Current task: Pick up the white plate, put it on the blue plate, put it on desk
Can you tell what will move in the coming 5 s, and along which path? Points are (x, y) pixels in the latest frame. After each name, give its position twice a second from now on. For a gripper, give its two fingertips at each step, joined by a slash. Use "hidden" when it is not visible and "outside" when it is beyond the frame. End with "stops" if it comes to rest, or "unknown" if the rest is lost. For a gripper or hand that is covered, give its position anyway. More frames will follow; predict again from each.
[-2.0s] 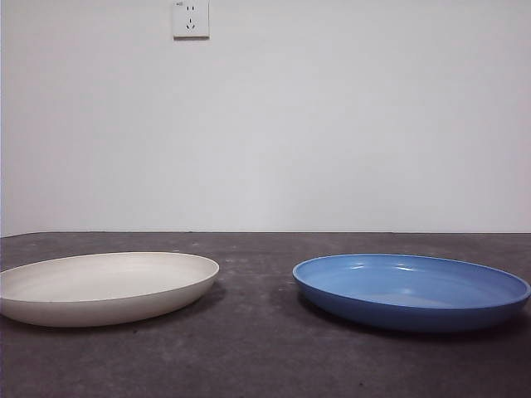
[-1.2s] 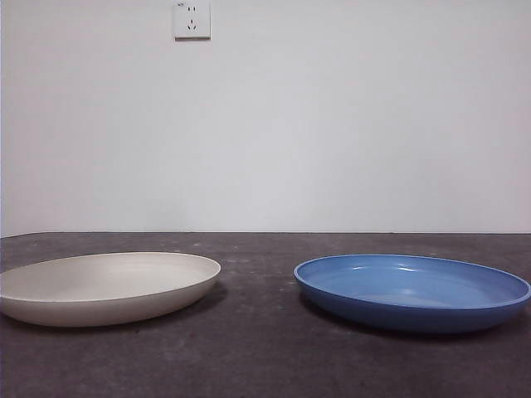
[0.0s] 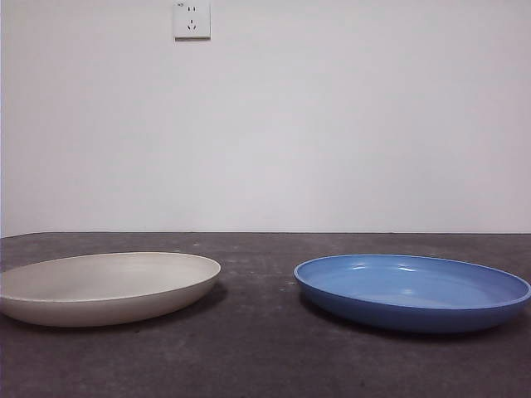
white plate: (107, 289) (107, 289) (107, 289) (107, 289) (107, 289) (107, 289) (107, 289) (110, 287) (128, 264) (178, 207) (281, 165)
left gripper: outside outside outside (61, 114)/(0, 161) (75, 171)/(0, 220) (83, 214)/(1, 264) (87, 227)/(7, 276) (66, 261)/(9, 274) (45, 262)/(23, 271) (91, 196)/(81, 214) (188, 157)/(191, 182)

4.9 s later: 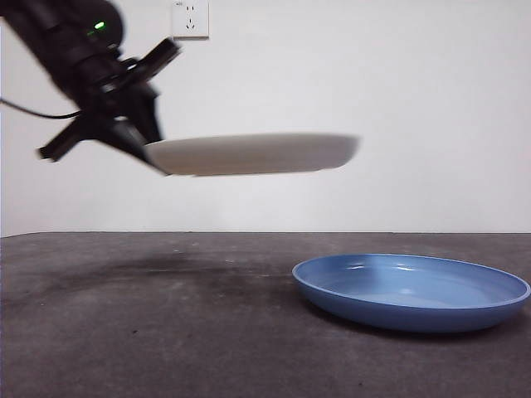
white plate: (252, 154) (352, 192) (416, 236) (416, 269) (417, 268) (406, 279) stops
left gripper: (162, 147)/(166, 173) (253, 181)/(254, 205) (312, 220)/(309, 240) (316, 249)/(307, 265) (320, 251)/(309, 263) (357, 174)/(289, 216) (338, 52)/(265, 111) outside outside outside outside

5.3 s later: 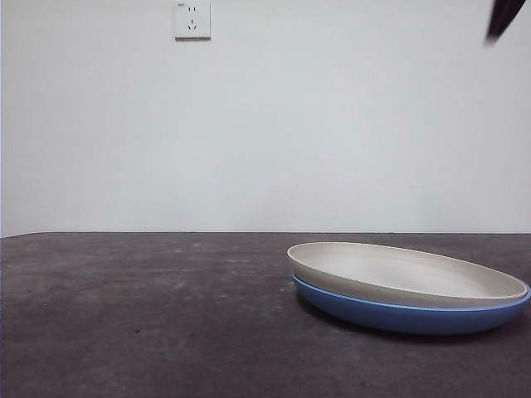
white plate: (406, 279) (406, 279) (406, 279) (406, 279) (402, 278) (398, 269) (369, 248) (296, 239) (258, 265) (255, 274) (254, 275)
blue plate: (412, 294) (412, 294) (412, 294) (411, 293) (408, 293) (404, 285) (373, 266) (301, 258) (263, 282) (260, 290) (259, 291)
right gripper: (489, 43)/(529, 83) (453, 177)/(529, 220) (436, 231)/(517, 276) (431, 246)/(504, 282) (455, 269)/(491, 275) (476, 273)/(490, 274) (455, 256)/(469, 261) (386, 245)/(400, 250) (352, 274)/(366, 274) (346, 286)/(363, 283) (354, 234)/(392, 245)

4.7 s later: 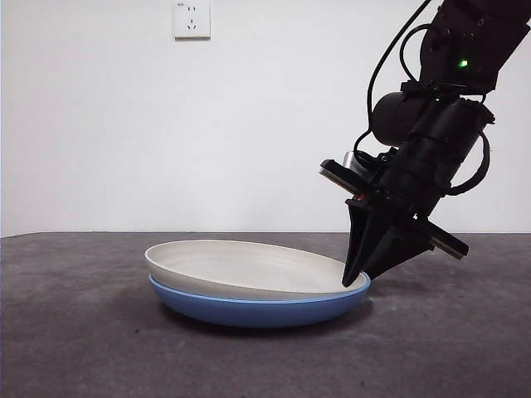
right gripper: (345, 286)/(362, 283) (359, 202)/(411, 221) (371, 134)/(451, 172) outside outside outside outside outside outside outside outside

